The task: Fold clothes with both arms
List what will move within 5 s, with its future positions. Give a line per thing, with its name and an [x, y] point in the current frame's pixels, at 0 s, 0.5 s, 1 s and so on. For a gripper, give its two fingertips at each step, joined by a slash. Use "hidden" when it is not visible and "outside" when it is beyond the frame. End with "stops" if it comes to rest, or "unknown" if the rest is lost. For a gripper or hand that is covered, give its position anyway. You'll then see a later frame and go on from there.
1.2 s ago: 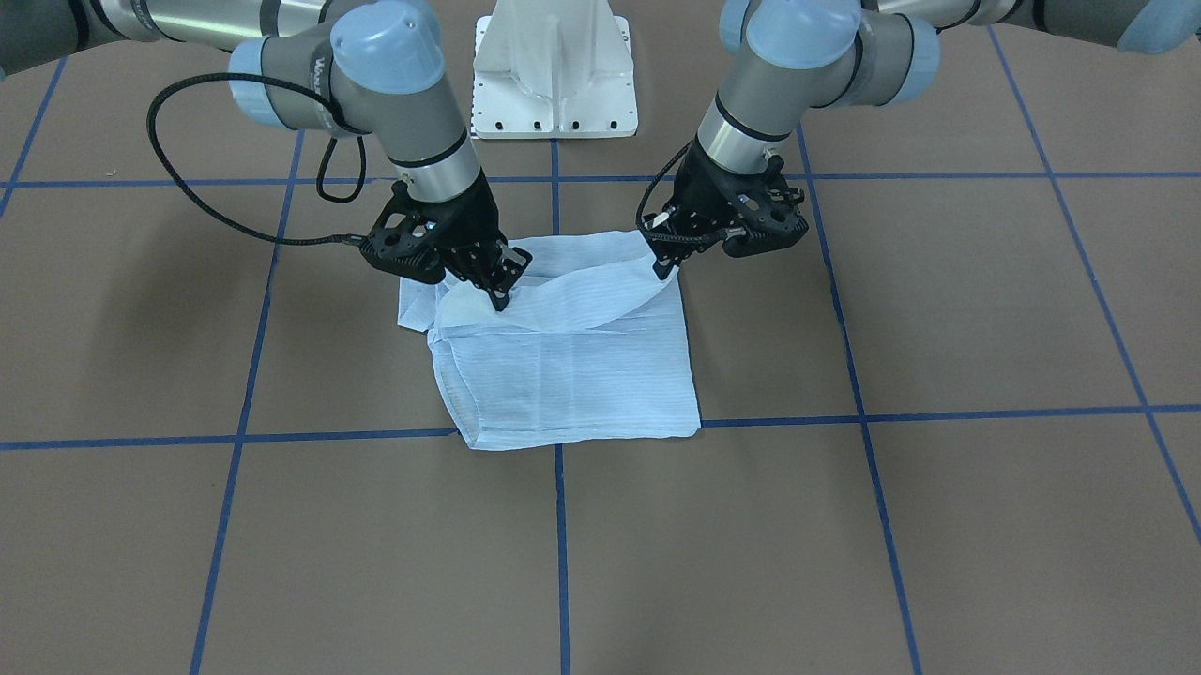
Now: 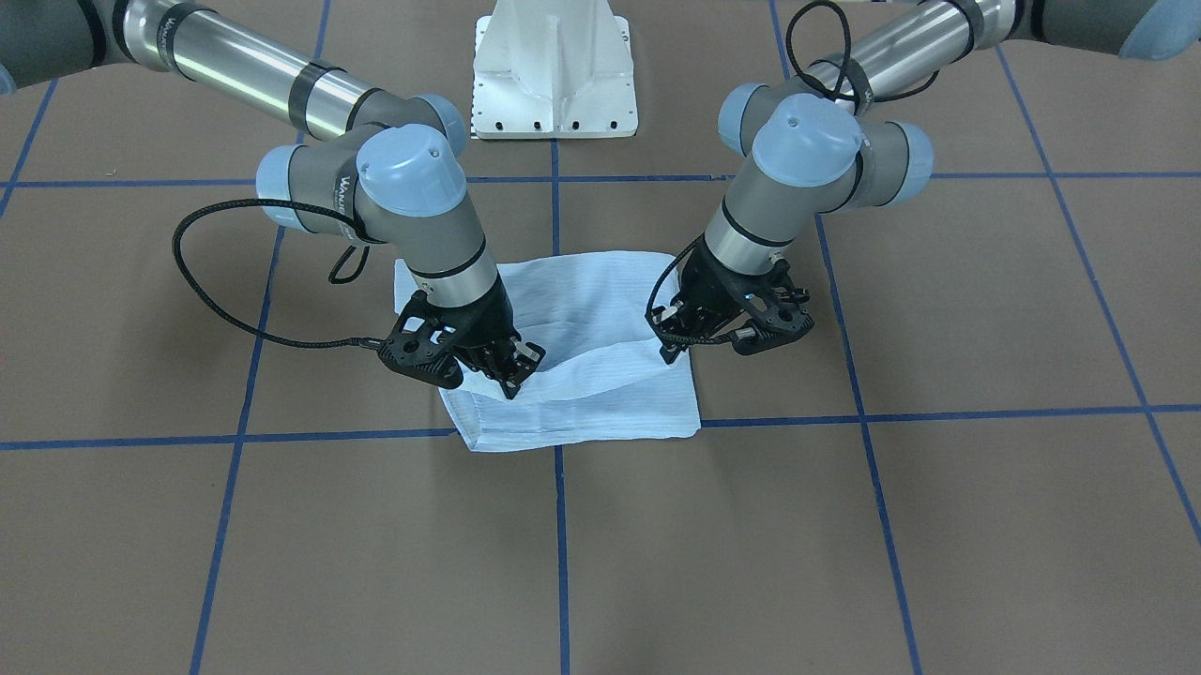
robot's left gripper: [667, 360]/[666, 360] [677, 362]/[656, 368] [734, 367]/[678, 386] [842, 352]/[779, 357] [1075, 356]/[999, 355] outside/[1183, 312] outside outside outside outside outside
robot's right gripper: [512, 395]/[510, 394] [527, 406]/[504, 399] [525, 411]/[464, 395] [370, 449]/[297, 443] [162, 441]/[68, 446] outside outside outside outside outside outside

